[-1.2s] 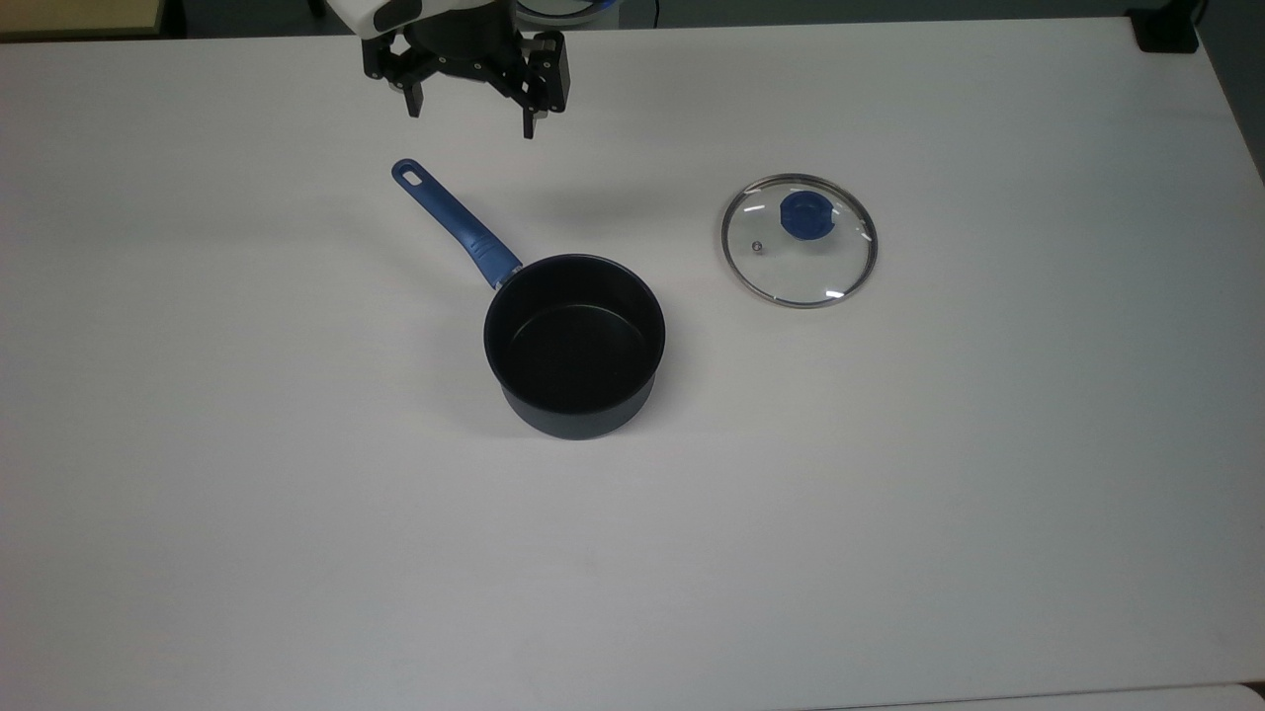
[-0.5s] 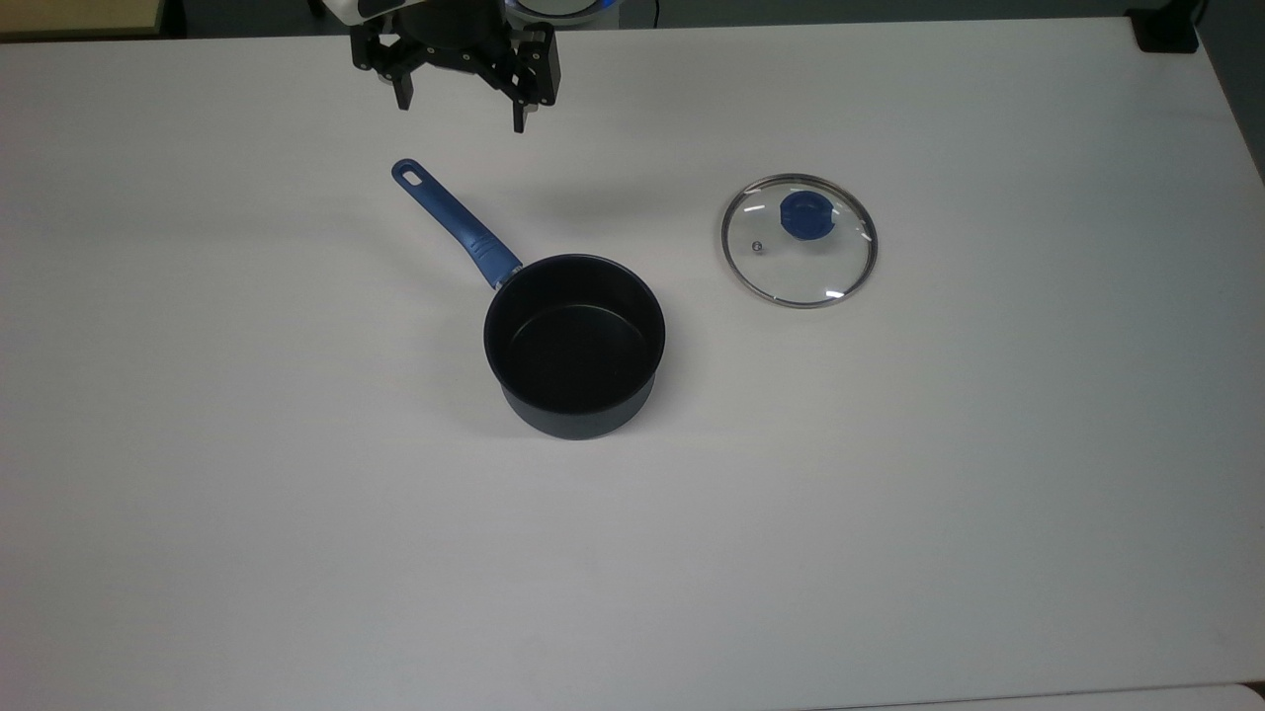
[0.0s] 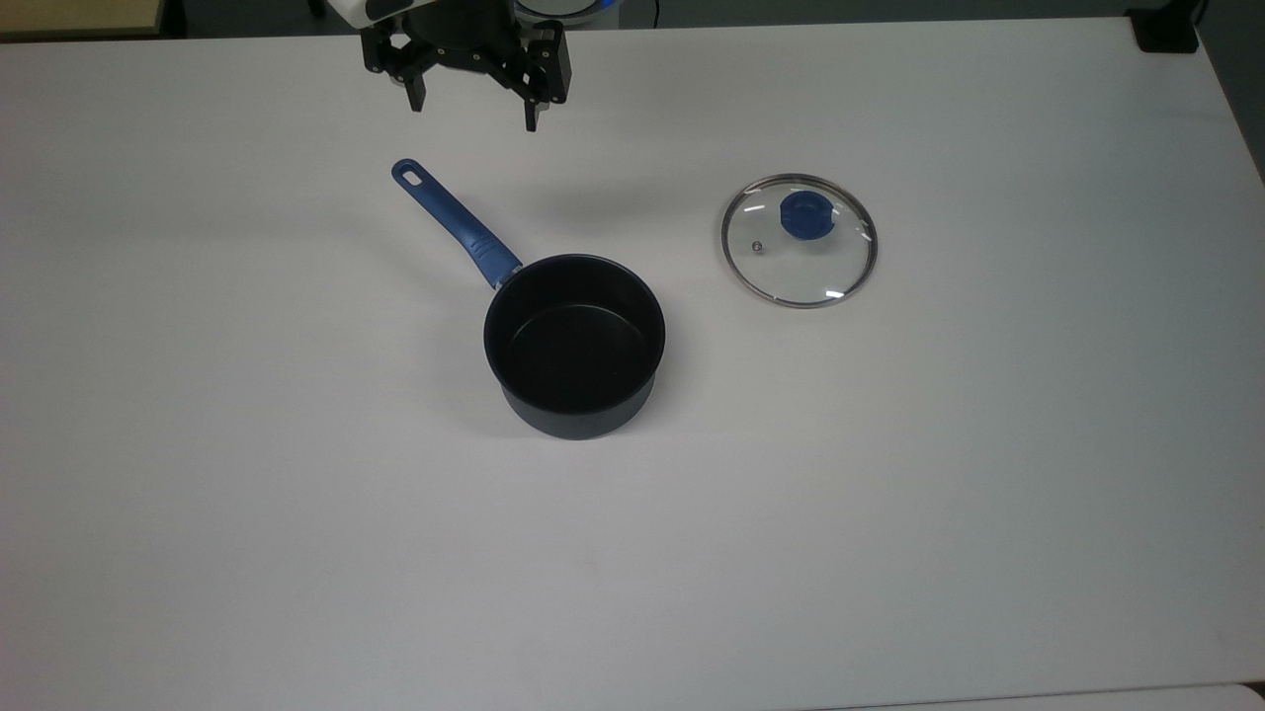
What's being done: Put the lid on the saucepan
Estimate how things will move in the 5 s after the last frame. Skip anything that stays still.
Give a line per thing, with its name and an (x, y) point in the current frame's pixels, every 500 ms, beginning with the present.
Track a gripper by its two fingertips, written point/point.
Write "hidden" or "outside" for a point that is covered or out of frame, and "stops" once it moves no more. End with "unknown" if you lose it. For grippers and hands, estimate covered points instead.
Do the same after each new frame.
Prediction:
glass lid with blue knob: (798, 239) (798, 239) (798, 239) (798, 239) (803, 239) (804, 235) (791, 213) (726, 211) (615, 254) (564, 293) (575, 315)
gripper: (428, 105)/(531, 123) (505, 134)/(606, 140) (690, 136)/(784, 124) (782, 190)/(866, 180) (788, 224)/(864, 218) (796, 226)/(847, 222) (783, 198)/(835, 195) (727, 181)/(788, 185) (581, 233)/(641, 247) (532, 268)/(590, 286) (542, 288)/(600, 306)

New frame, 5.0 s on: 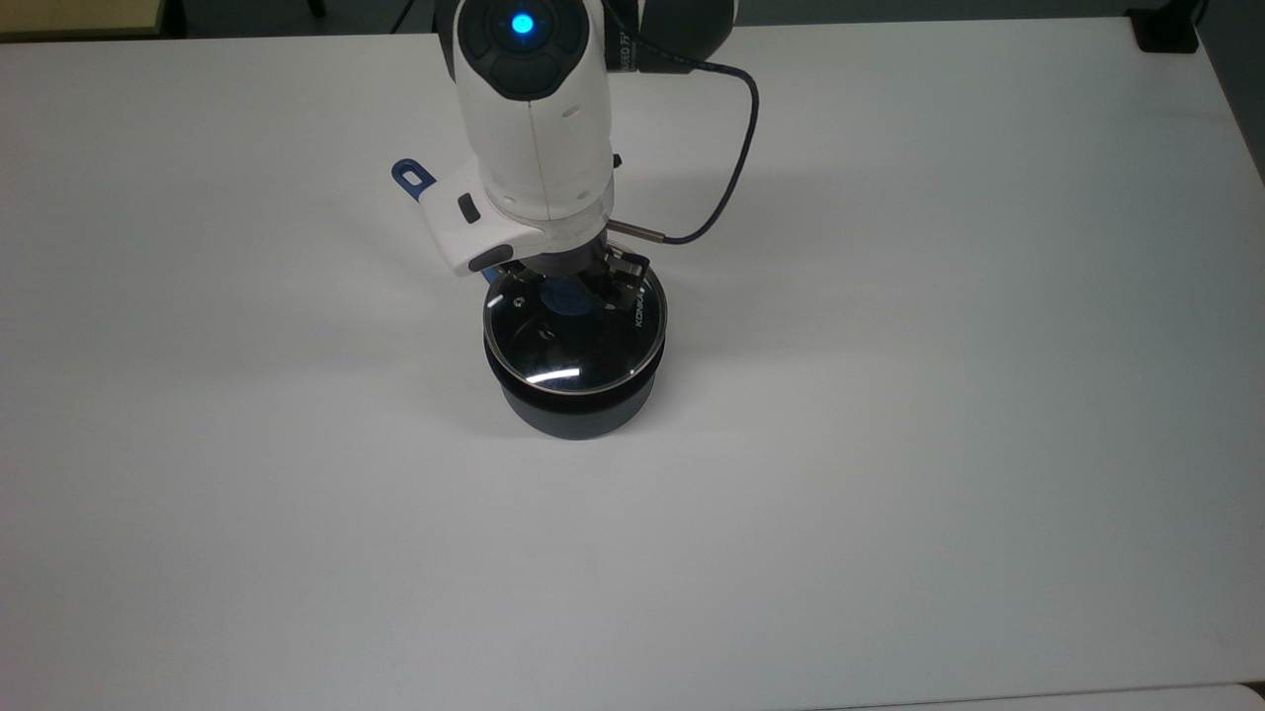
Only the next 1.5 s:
gripper: (543, 290)/(601, 308) (553, 309)/(610, 328) (542, 312)/(598, 333) (534, 304)/(621, 335)

